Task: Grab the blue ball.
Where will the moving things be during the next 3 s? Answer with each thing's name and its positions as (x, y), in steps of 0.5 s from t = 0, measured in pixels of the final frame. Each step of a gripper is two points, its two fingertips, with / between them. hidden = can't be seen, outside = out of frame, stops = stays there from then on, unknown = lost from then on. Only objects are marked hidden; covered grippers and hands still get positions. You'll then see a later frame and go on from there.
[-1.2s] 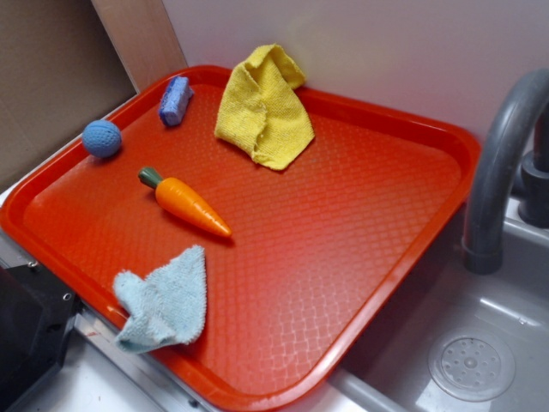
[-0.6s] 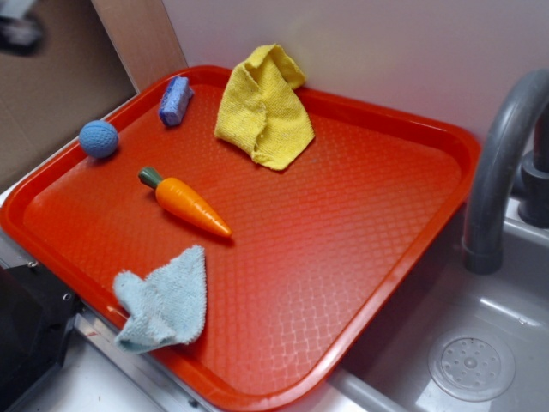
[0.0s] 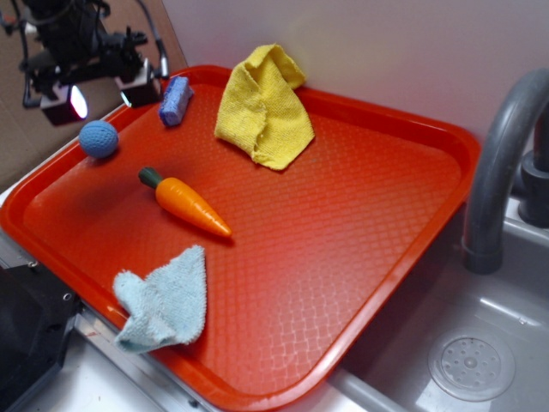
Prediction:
blue ball: (99, 139) (99, 139) (100, 138) (104, 138) (97, 130) (81, 106) (71, 92)
robot's right gripper: (83, 108)/(143, 95) (66, 129)/(122, 115) (67, 129)/(120, 120) (93, 129)/(128, 125) (98, 133)/(130, 129) (101, 127)/(132, 126) (61, 28)/(87, 31)

